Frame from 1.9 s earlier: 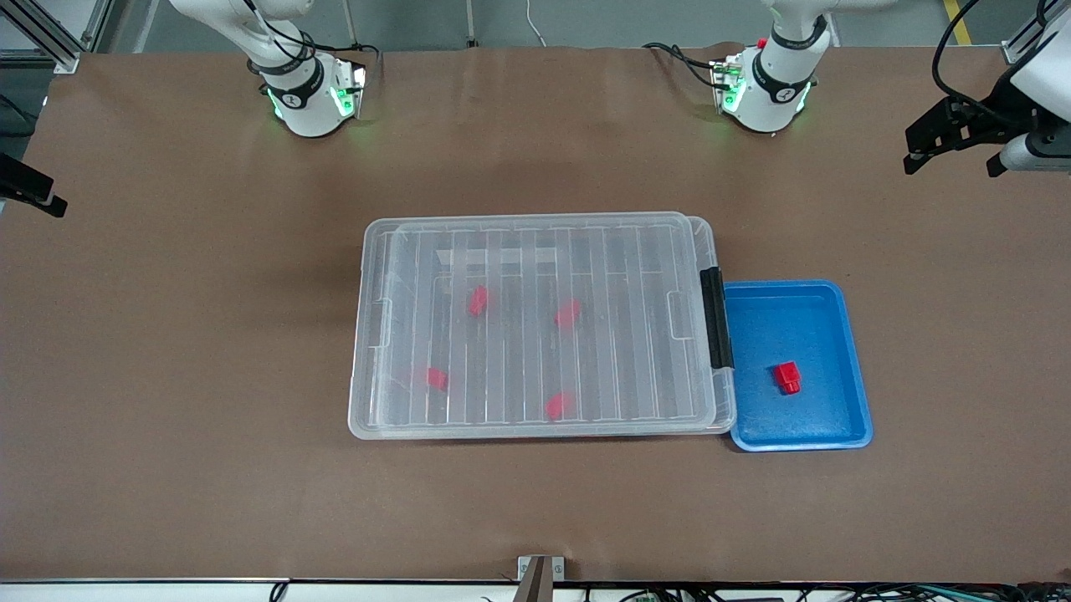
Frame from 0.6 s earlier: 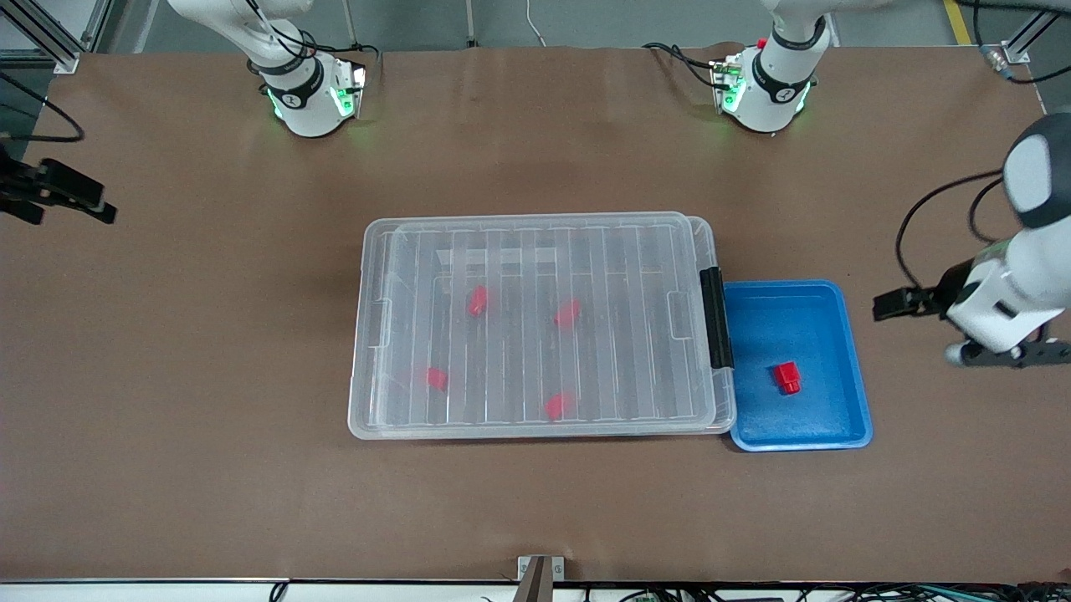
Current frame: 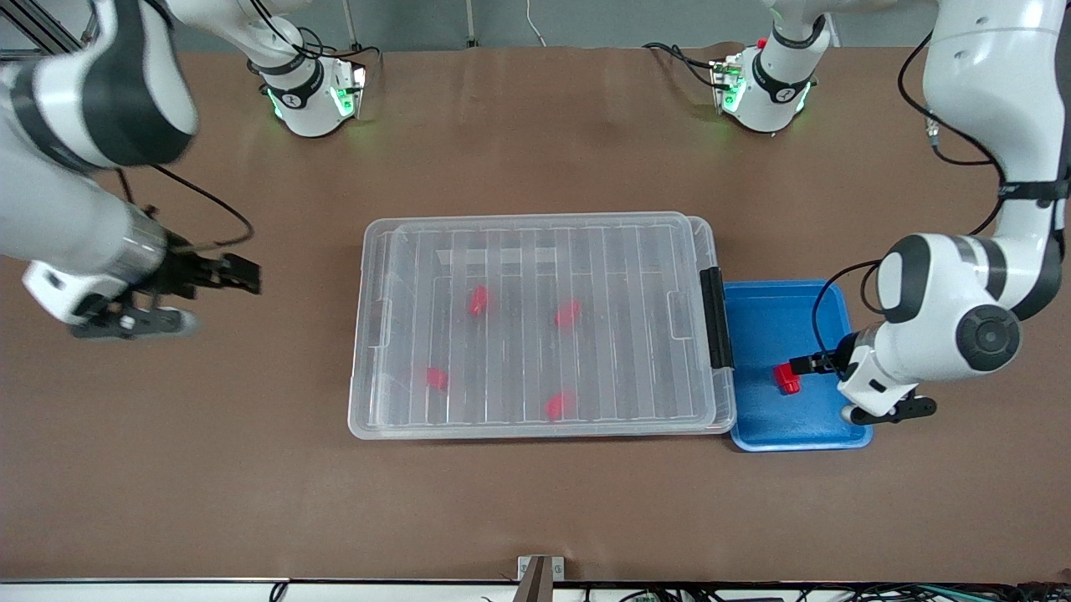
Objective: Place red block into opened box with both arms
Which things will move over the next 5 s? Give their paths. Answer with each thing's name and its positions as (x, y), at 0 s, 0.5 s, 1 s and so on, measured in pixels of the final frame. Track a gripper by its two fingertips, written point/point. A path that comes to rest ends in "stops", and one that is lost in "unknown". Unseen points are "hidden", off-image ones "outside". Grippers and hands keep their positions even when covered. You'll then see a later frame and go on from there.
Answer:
red block: (787, 378) (787, 378) (786, 379) (780, 380) (754, 375) (701, 353) (648, 331) (618, 319) (625, 324) (632, 329) (636, 331)
clear ribbed plastic lid: (530, 324) (530, 324) (530, 324) (524, 324) (500, 324) (469, 324) (438, 324) (418, 324) stops
robot's left gripper: (795, 368)/(842, 361) (770, 385)/(809, 376) (769, 380)/(796, 372) (775, 383)/(791, 379) (748, 372)/(765, 365) (723, 337)/(742, 331) (633, 319)/(651, 315) (619, 321)/(636, 317) (625, 325)/(642, 323) (617, 336)/(659, 328) (643, 323)/(695, 311)
robot's right gripper: (200, 294)/(260, 289) (302, 332)/(355, 326) (321, 336)/(372, 330) (316, 341)/(366, 335) (286, 343)/(335, 334) (232, 339)/(283, 331) (208, 339)/(259, 331) (158, 319)/(216, 323) (47, 259)/(112, 271) outside/(63, 260) (8, 273)/(72, 276)

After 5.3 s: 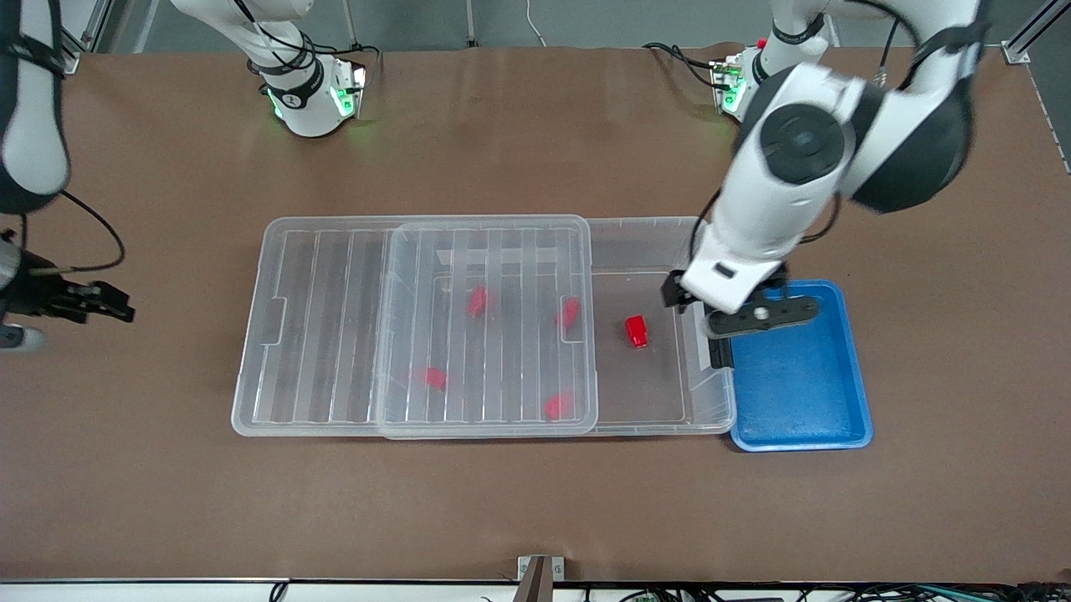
clear ribbed plastic lid: (418, 324) (418, 324) (418, 324) (451, 324) (486, 323) (512, 323) (527, 323) stops
robot's left gripper: (684, 306)/(745, 296) (851, 264)/(927, 254) (910, 207)/(993, 205) (933, 169)/(1013, 168) (922, 165)/(1000, 165) (922, 166)/(1000, 166) (921, 170)/(999, 169) (929, 169)/(1008, 167) (925, 167)/(1004, 166) stops
robot's right gripper: (87, 318)/(131, 316) (207, 340)/(209, 340) (241, 338)/(241, 337) (273, 335)/(273, 334) (317, 331)/(318, 331) (341, 333)/(342, 333) (354, 335)/(355, 335) (280, 329)/(307, 329) (86, 252)/(145, 262) (4, 197)/(66, 207) (6, 197)/(67, 207)

